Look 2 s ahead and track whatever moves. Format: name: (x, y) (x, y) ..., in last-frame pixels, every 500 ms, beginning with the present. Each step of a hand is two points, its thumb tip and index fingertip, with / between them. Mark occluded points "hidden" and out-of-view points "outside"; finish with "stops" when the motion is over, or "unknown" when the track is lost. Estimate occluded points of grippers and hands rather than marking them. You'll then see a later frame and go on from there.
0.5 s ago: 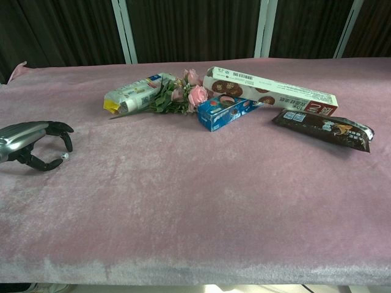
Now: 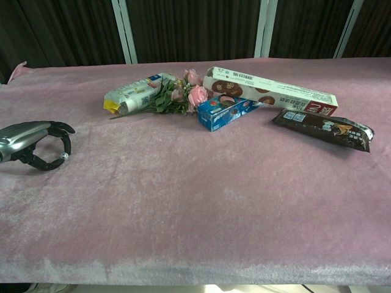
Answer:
small white die: (65, 156) (67, 150) (76, 152) (67, 202) (64, 206)
robot hand: (64, 160)/(69, 154) (66, 153)/(70, 148) (71, 143)/(78, 130) (51, 145)/(68, 103) outside

